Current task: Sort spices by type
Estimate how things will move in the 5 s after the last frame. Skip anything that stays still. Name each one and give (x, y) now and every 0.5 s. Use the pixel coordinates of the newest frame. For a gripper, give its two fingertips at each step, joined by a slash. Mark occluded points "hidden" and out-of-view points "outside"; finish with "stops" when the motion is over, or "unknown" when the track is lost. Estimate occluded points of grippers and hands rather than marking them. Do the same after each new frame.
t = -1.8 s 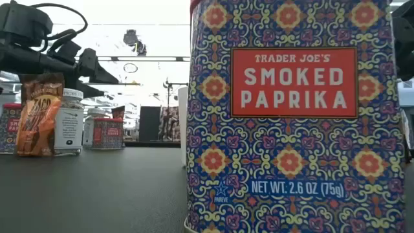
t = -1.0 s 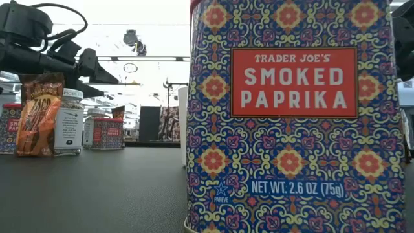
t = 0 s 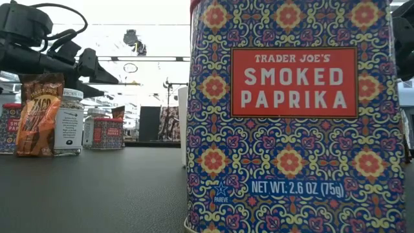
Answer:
left gripper: (104, 94)/(118, 82) (104, 94)/(118, 82) (104, 94)/(118, 82) (103, 88)/(117, 74) (102, 77)/(114, 60) (101, 67)/(112, 46) (89, 59)/(104, 40) (66, 67)/(86, 59) (32, 72)/(53, 75) (9, 84)/(40, 91) (2, 107)/(40, 110)

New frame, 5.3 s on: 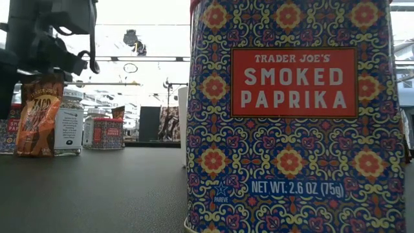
patterned smoked paprika tin: (12, 129) (12, 129) (13, 109) (44, 78) (118, 31) (180, 40) hidden hidden hidden hidden hidden
left gripper: (1, 118)/(36, 120) (2, 119)/(31, 120) (3, 98)/(30, 100) (32, 68)/(55, 69) (103, 24)/(116, 23) (165, 36)/(180, 30) (186, 65)/(200, 58) (197, 97)/(210, 92) (201, 115)/(214, 111) (201, 123)/(214, 120) (201, 125)/(213, 121)

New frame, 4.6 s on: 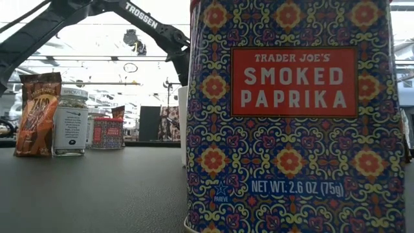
left gripper: (201, 124)/(213, 121) (201, 125)/(213, 121) (200, 126)/(215, 122) (199, 128)/(220, 124) (195, 112)/(212, 107) (186, 73)/(192, 65) outside outside outside outside outside

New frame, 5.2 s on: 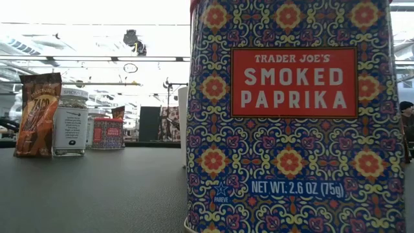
patterned smoked paprika tin: hidden hidden hidden hidden hidden hidden hidden hidden hidden (151, 28) (189, 63)
left gripper: outside outside outside outside outside outside outside outside outside (164, 43)/(182, 40) (177, 68)/(194, 62)

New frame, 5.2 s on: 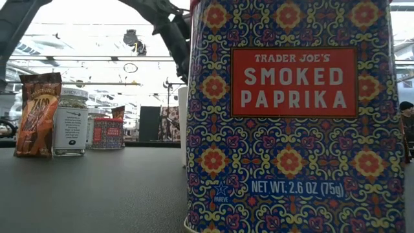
left gripper: (184, 79)/(199, 72) (192, 109)/(208, 106) (194, 121)/(209, 118) (193, 121)/(211, 118) (191, 120)/(212, 118) (187, 118)/(209, 116) (159, 109)/(176, 107) (132, 100)/(142, 99) (119, 101)/(123, 100) (118, 112)/(116, 109) (116, 119)/(112, 117)

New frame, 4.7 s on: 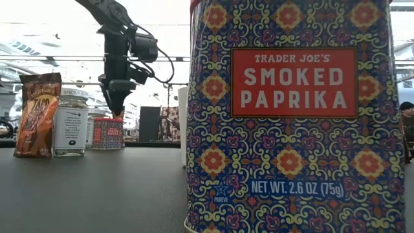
patterned smoked paprika tin: (107, 133) (107, 133) (107, 133) (114, 129) (148, 110) (183, 90) hidden hidden (191, 134) stops
left gripper: (117, 116)/(113, 114) (115, 121)/(112, 119) (114, 126)/(111, 124) (119, 126)/(116, 124) (151, 107)/(146, 105) (183, 87)/(175, 86) (192, 103)/(184, 102) (193, 123)/(186, 122) (193, 129)/(186, 127) (195, 128)/(185, 126) (203, 114)/(192, 113)

